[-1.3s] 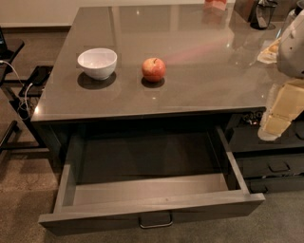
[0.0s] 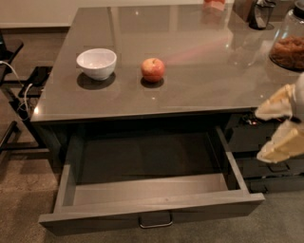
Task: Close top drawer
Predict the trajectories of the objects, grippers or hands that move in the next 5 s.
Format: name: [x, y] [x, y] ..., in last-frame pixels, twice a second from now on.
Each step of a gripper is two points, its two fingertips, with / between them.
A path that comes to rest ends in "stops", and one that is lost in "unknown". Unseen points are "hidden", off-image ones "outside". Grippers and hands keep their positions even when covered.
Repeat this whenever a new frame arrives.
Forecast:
robot gripper with cream fingers: [257, 114]/[259, 157] [250, 161]/[251, 173] [248, 167]/[249, 172] [239, 179]/[239, 184] [223, 197]/[224, 203] [217, 205]/[218, 211] [211, 213]/[212, 219] [205, 218]/[206, 224] [202, 217]/[203, 223] stops

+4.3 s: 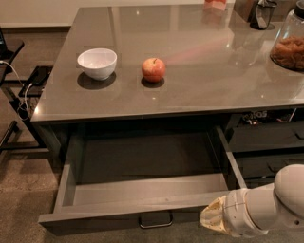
dark gray drawer with metal handle: [151, 178] [151, 178] [150, 171] [148, 158] [146, 143] [146, 138] stops
robot gripper with cream fingers: [200, 216]/[201, 223] [200, 216]/[201, 223] [198, 203]/[202, 233] [195, 180]/[198, 233] [188, 168]/[186, 196] [191, 156]/[187, 194] [189, 143]/[183, 194] [187, 134]/[181, 193] [185, 136]/[181, 190] [181, 145]/[178, 182] [175, 160]/[174, 168]

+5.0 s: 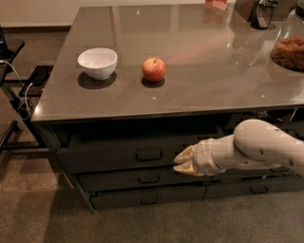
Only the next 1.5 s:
robot gripper with cream fingers: [175, 160]/[174, 168] [173, 159]/[172, 166] [171, 158]/[170, 163] [169, 158]/[169, 162]

